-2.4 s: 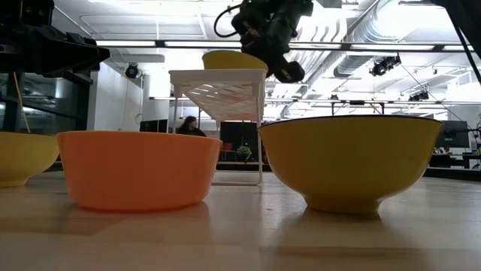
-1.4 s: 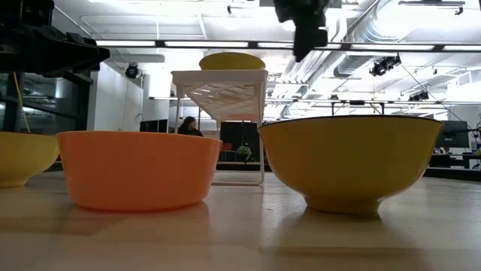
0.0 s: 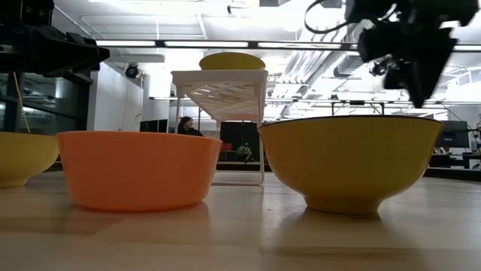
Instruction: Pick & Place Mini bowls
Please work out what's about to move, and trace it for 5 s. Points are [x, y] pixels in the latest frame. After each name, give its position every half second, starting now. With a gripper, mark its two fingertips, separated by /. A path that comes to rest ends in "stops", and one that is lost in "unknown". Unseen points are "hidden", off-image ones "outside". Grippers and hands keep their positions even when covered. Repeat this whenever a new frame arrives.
yellow bowl with dark rim: hidden hidden hidden hidden [475, 101] [410, 44] [338, 43] [290, 41] [244, 37] [233, 47] [232, 56]
robot's right gripper: [425, 99]/[418, 107] outside outside outside outside [387, 49]/[387, 49] [339, 51]/[339, 51] [296, 50]/[296, 50] [257, 48]/[257, 48] [253, 56]/[253, 56] [256, 67]/[256, 67]

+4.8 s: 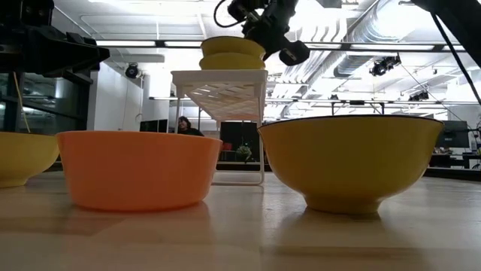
robot's right gripper: [255, 64]/[255, 64] [255, 68]/[255, 68] [253, 67]/[256, 70] [251, 63]/[256, 68] [280, 50]/[285, 56] [308, 56]/[312, 61] [358, 70]/[364, 75] [382, 87]/[384, 93] [395, 90]/[395, 100] [400, 109]/[407, 119] [375, 123]/[389, 141]

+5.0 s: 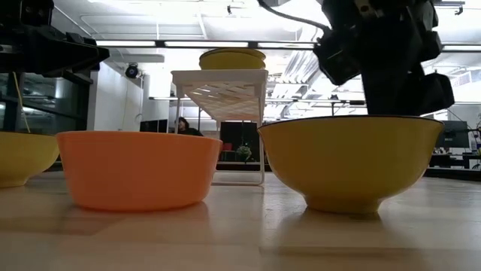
yellow bowl with dark rim: [349, 162] [349, 162] [350, 162] [352, 162] [387, 92] [353, 22] [285, 16] [238, 31] [236, 38] [234, 46] [233, 54]
robot's right gripper: [375, 123]/[389, 141] [373, 145]/[386, 159] [373, 144]/[381, 155] [372, 153]/[376, 160] [406, 129]/[406, 129] [355, 41]/[355, 41] [292, 27]/[292, 27] [254, 39]/[254, 39] [258, 48]/[258, 48] [256, 55]/[256, 55] [258, 59]/[259, 60]

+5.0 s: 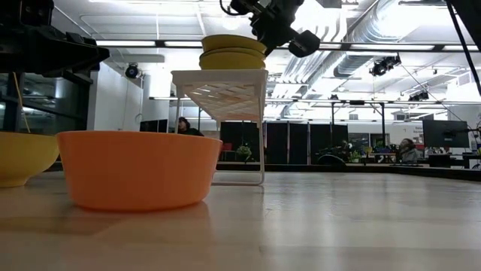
robot's right gripper: [258, 59]/[259, 60] [255, 57]/[260, 61] [252, 48]/[261, 56] [295, 42]/[304, 47] [329, 29]/[331, 35] [386, 43]/[380, 53] [397, 28]/[379, 43] [369, 20]/[347, 33] [344, 47]/[321, 53] [286, 77]/[261, 76] [239, 119]/[200, 112]

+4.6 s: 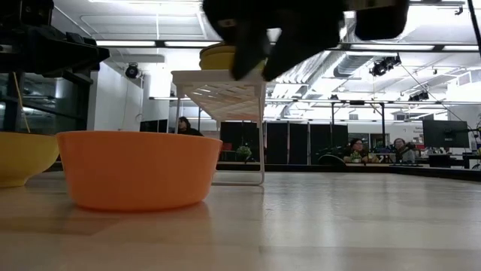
orange plastic bowl: [139, 170] [139, 170] [139, 170] [178, 139] [221, 116] [266, 98] [311, 80] [304, 77] [284, 79] [264, 81] [249, 78]
robot's right gripper: [266, 77]/[240, 76] [233, 134]/[194, 126] [222, 165]/[197, 158] [213, 157]/[212, 157] [312, 56]/[312, 56] [376, 34]/[376, 34] [346, 69]/[346, 69] [315, 71]/[315, 71] [293, 73]/[293, 73] [271, 76]/[271, 76] [256, 76]/[256, 76]

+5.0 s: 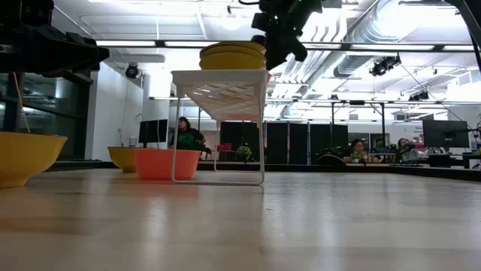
orange plastic bowl: [249, 78] [243, 87] stops
robot's right gripper: [256, 76]/[256, 76] [250, 84]/[250, 84] [253, 86]/[252, 86] [253, 80]/[248, 79] [263, 68]/[260, 68] [281, 59]/[279, 62] [314, 75]/[314, 77] [353, 67]/[350, 72] [379, 58]/[377, 60] [386, 55]/[385, 55] [383, 58]/[382, 59]

